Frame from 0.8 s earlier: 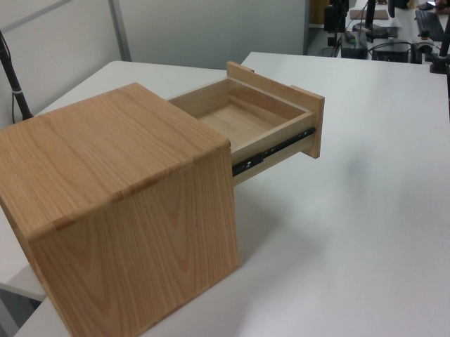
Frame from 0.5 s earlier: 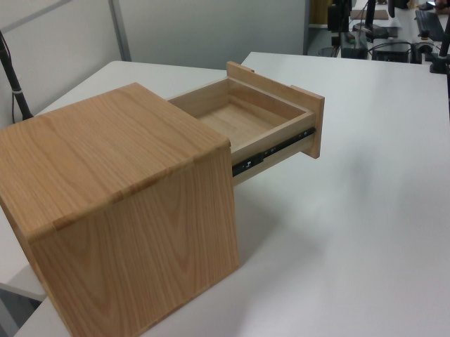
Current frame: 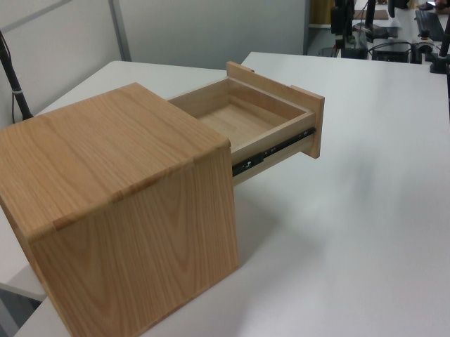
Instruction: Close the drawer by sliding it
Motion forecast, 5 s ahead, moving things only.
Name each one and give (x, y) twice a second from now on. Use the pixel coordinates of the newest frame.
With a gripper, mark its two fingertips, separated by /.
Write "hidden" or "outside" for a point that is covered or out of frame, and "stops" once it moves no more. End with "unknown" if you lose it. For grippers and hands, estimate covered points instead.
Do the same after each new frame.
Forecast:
wooden drawer: (243, 124) (243, 124) (243, 124) (243, 124) (243, 124) (234, 129) (204, 142) (176, 155) (160, 163) hidden hidden
black robot gripper: (340, 48)/(340, 39) (346, 50)/(343, 41) (355, 51)/(342, 45) (330, 62)/(326, 60) (299, 86)/(296, 84) (274, 100)/(271, 98) (247, 116)/(243, 114) (223, 135)/(220, 133) (210, 152)/(206, 150) (205, 156)/(201, 154) (213, 151)/(210, 149)

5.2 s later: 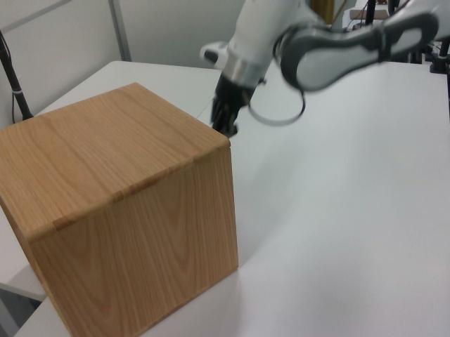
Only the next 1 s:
black robot gripper: (219, 148)/(215, 145) (291, 79)/(291, 71) (320, 50)/(322, 41)

